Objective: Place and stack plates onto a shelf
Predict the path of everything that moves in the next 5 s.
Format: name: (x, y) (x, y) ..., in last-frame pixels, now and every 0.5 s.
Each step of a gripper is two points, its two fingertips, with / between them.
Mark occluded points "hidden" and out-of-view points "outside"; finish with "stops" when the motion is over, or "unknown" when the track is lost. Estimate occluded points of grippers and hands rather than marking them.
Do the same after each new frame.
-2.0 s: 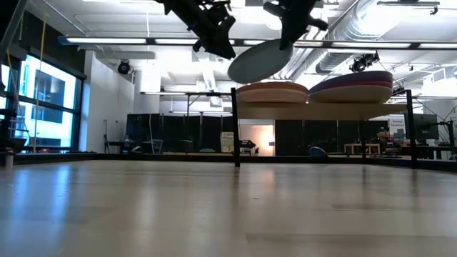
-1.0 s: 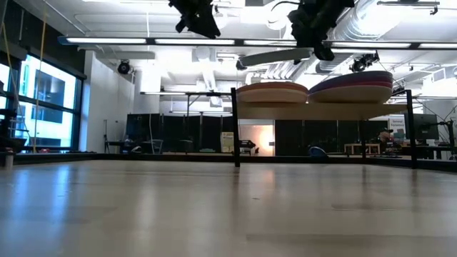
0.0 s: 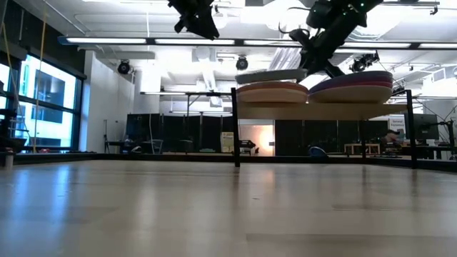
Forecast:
gray-green plate: (271, 76) (272, 87) stops
robot's left gripper: (213, 38)/(217, 36) (213, 39)/(217, 36) (213, 38)/(217, 36) (214, 39)/(218, 37) (199, 60)/(201, 58) (180, 68)/(181, 65) (177, 70)/(180, 67) (178, 61)/(181, 57) stops
robot's right gripper: (295, 80)/(295, 80) (297, 89)/(297, 89) (296, 88)/(300, 91) (292, 70)/(297, 75) (320, 48)/(324, 54) (374, 56)/(375, 64) outside outside outside outside outside

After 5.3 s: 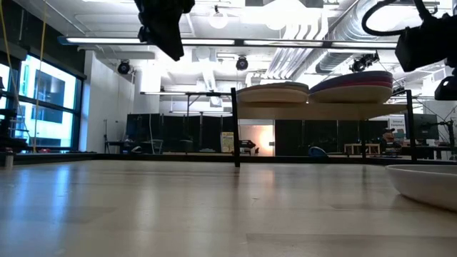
beige plate: (448, 186) (448, 186) (448, 184) (449, 177) (440, 162) (385, 109) (330, 56) (289, 41) (273, 68) (271, 82) (273, 87)
robot's left gripper: (178, 61)/(182, 57) (178, 61)/(182, 58) (178, 61)/(182, 57) (178, 61)/(182, 57) (178, 61)/(182, 58) (178, 61)/(182, 58) (178, 62)/(182, 59) (177, 67)/(180, 65) (176, 70)/(178, 68) stops
robot's right gripper: outside outside outside outside outside (442, 104)/(442, 104) (348, 49)/(348, 49) (314, 48)/(314, 48) (297, 69)/(297, 69) (299, 86)/(299, 86) (300, 92)/(300, 92)

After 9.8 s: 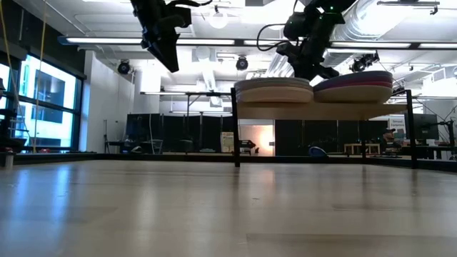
robot's left gripper: (174, 72)/(177, 71) (174, 72)/(177, 71) (174, 72)/(177, 71) (174, 72)/(177, 71) (174, 72)/(177, 71) (175, 72)/(178, 72) (175, 72)/(178, 71) (194, 62)/(196, 62) (196, 61)/(198, 61) (196, 61)/(198, 61) (195, 55)/(197, 54)
robot's right gripper: (296, 92)/(296, 92) (297, 92)/(297, 92) (296, 91)/(298, 92) (294, 84)/(301, 88) (301, 47)/(303, 53) (313, 34)/(312, 43) (300, 42)/(297, 53) (283, 73)/(283, 80) (277, 78)/(278, 84) (273, 79)/(275, 85) (278, 44)/(277, 51)

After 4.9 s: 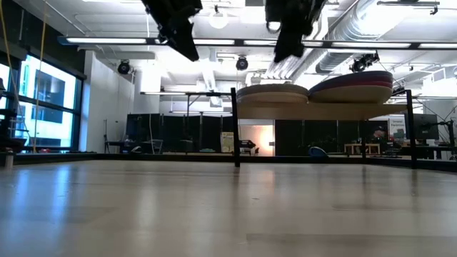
robot's left gripper: (195, 61)/(197, 60) (172, 26)/(174, 22) (151, 21)/(151, 16) (147, 69)/(147, 64) (147, 62)/(147, 57) (145, 74)/(145, 70) (144, 80)/(143, 77) (144, 80)/(143, 78) (142, 84)/(140, 82) stops
robot's right gripper: (277, 57)/(277, 64) (297, 7)/(293, 15) (312, 41)/(308, 49) (327, 67)/(321, 76) (320, 59)/(316, 67) (319, 51)/(314, 58) (322, 53)/(316, 61) (324, 73)/(320, 78) (339, 97)/(333, 102) (351, 110)/(344, 117) (353, 116)/(346, 122)

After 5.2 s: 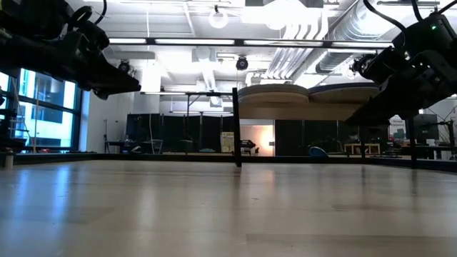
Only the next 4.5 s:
robot's left gripper: (140, 87)/(138, 84) (136, 80)/(133, 76) (125, 101)/(122, 98) stops
robot's right gripper: (354, 116)/(346, 122) (356, 82)/(347, 90) (364, 41)/(354, 50) (373, 20)/(362, 31) (371, 25)/(361, 35) stops

